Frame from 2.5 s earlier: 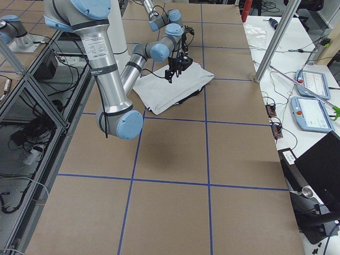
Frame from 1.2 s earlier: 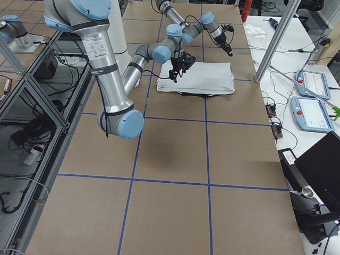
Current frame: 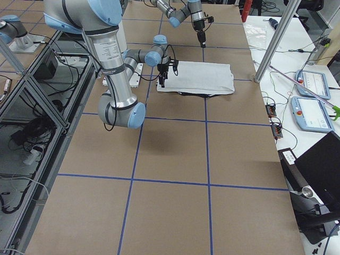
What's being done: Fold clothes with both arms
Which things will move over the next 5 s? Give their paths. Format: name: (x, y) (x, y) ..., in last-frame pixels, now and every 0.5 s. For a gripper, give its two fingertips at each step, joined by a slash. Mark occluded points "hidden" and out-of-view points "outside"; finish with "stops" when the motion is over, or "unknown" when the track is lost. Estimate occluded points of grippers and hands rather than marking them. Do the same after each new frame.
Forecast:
robot's right gripper: (166, 81)/(163, 88) (166, 85)/(166, 92) (167, 88)/(168, 95) (170, 94)/(172, 100) (178, 86)/(180, 92) (192, 85)/(194, 92) (206, 95)/(209, 101) (203, 87)/(204, 94) (189, 74)/(184, 82) (175, 73)/(167, 80) (169, 78)/(161, 86)

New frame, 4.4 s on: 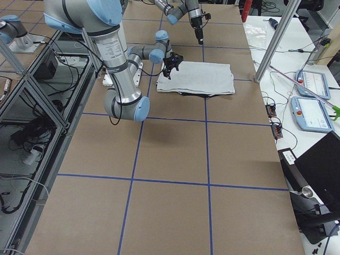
robot's left gripper: (200, 45)/(202, 45) (199, 44)/(200, 44) (199, 43)/(200, 44) (199, 43)/(200, 43) (199, 42)/(200, 42) (198, 41)/(200, 41) (196, 40)/(197, 40) (185, 47)/(187, 47) (171, 54)/(174, 55) (167, 58)/(170, 59) (166, 59)/(168, 61)
robot's right gripper: (177, 72)/(170, 80) (170, 77)/(162, 84) (167, 82)/(159, 89) (165, 82)/(158, 89) (164, 84)/(160, 88) (163, 85)/(163, 86) (164, 81)/(164, 81) (163, 79)/(163, 79) stops

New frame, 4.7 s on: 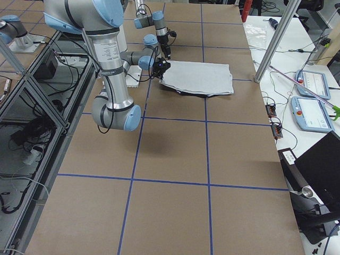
light grey shirt with black stripes: (197, 78) (197, 78) (197, 78) (196, 78) (195, 78) (192, 78) (185, 78) (190, 79) (192, 79) (194, 79) (195, 79)
robot's left gripper: (166, 59)/(169, 60) (165, 60)/(167, 61) (163, 61)/(165, 62) (163, 62)/(163, 63) (162, 62)/(163, 62) (159, 54)/(159, 54) (159, 45)/(159, 45) (174, 47)/(175, 47) (184, 52)/(184, 52) (194, 55)/(194, 55) (197, 58)/(197, 58)
robot's right gripper: (162, 79)/(162, 79) (162, 79)/(162, 79) (162, 79)/(162, 79) (162, 79)/(162, 79) (162, 78)/(161, 79) (153, 75)/(152, 76) (154, 69)/(154, 69) (175, 71)/(174, 71) (189, 74)/(189, 74) (201, 78)/(200, 78) (204, 80)/(203, 80)

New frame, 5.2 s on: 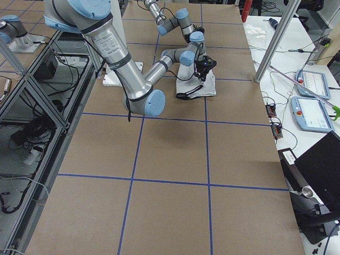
robot's left gripper: (198, 58)/(198, 58) (207, 58)/(210, 59) (213, 52)/(216, 54) (213, 40)/(213, 43) (210, 17)/(207, 21) outside/(203, 4) outside outside outside outside outside/(192, 1)
robot's right gripper: (205, 81)/(204, 81) (218, 86)/(214, 90) (228, 90)/(222, 99) (228, 104)/(223, 115) (218, 128)/(217, 144) (200, 150)/(201, 168) (195, 150)/(197, 167) (195, 146)/(198, 163) (193, 151)/(195, 168) (194, 148)/(196, 164) (193, 147)/(195, 164)

